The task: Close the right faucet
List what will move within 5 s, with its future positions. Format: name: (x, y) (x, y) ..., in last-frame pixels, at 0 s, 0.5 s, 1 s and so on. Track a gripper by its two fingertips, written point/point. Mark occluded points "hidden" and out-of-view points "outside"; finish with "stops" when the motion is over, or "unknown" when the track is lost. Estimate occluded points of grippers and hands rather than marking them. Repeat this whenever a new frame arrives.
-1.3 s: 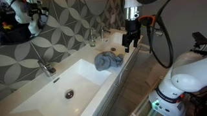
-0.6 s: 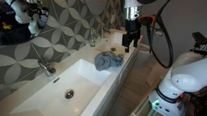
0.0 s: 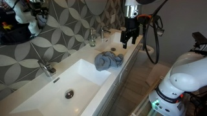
gripper: (133, 44)/(125, 48) (125, 31)/(117, 33) (120, 22)/(112, 24) (119, 20)/(111, 22) (119, 20)/(111, 21) (115, 19)/(107, 21) (109, 21)/(105, 21) (106, 22)/(106, 22) (105, 25)/(105, 25) (106, 27)/(106, 27) (107, 27)/(107, 27)

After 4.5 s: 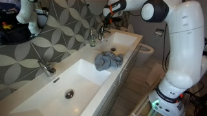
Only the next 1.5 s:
gripper: (106, 27)/(106, 27) (107, 27)/(107, 27) (113, 24)/(109, 25) (119, 20)/(112, 23)

